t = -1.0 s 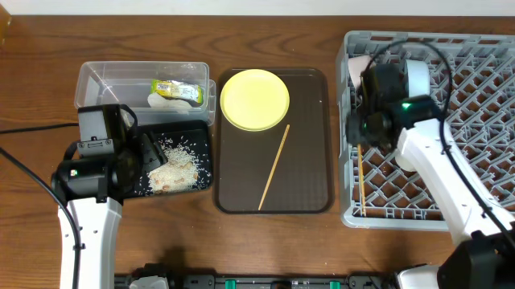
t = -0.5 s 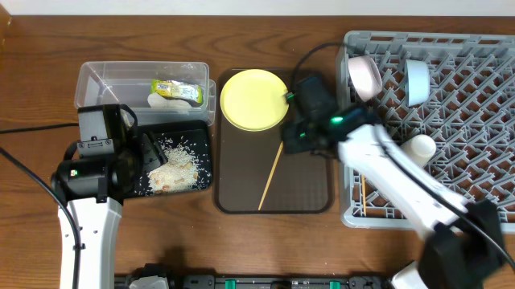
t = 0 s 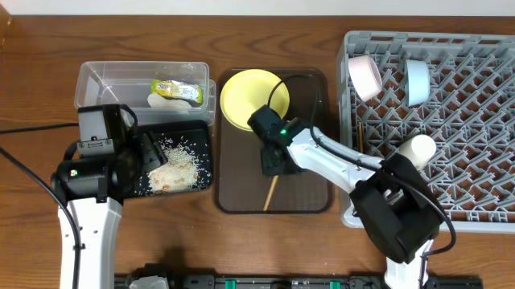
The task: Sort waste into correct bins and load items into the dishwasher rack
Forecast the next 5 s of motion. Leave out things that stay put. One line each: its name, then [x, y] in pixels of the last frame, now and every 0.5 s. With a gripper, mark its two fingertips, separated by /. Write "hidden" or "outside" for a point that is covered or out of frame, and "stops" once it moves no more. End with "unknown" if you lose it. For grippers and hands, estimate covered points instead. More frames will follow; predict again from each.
wooden chopstick: [278, 168] [295, 161] [354, 145] [358, 152] [355, 157] stops
yellow plate: [254, 100] [254, 100] [254, 100] [254, 100] [254, 100] [256, 102] [261, 108] [292, 116] [370, 93] [385, 118] [394, 133]
robot's left gripper: [128, 160]/[157, 147] [128, 160]/[157, 147] [128, 160]/[157, 147] [128, 160]/[157, 147] [128, 160]/[157, 147] [128, 160]/[157, 147] [128, 160]/[157, 147] [128, 160]/[157, 147] [128, 160]/[157, 147] [128, 160]/[157, 147] [136, 148]/[169, 136]
robot's right gripper: [274, 168]/[285, 168] [296, 161]/[296, 161] [361, 135]/[361, 135] [362, 148]/[368, 149] [335, 99]/[349, 99] [278, 103]/[294, 101] [287, 117]/[289, 117] [323, 110]/[323, 110] [437, 82]/[437, 82] [445, 107]/[445, 107] [400, 112]/[427, 115]

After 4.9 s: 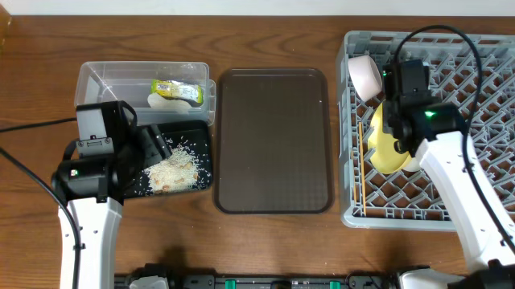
robot's left gripper: [131, 152]/[163, 138] [152, 172]/[187, 165] [141, 184]/[182, 180] [138, 185]/[180, 181] [138, 185]/[181, 181] [138, 185]/[181, 181] [138, 185]/[181, 181] [138, 185]/[181, 181] [136, 187]/[180, 182] [139, 174]/[179, 171] [141, 166]/[181, 163]
robot's right gripper: [404, 111]/[427, 111] [398, 132]/[434, 143] [389, 171]/[432, 181] [389, 198]/[432, 208] [391, 195]/[435, 204] [395, 160]/[441, 163] [384, 163]/[427, 165] stops

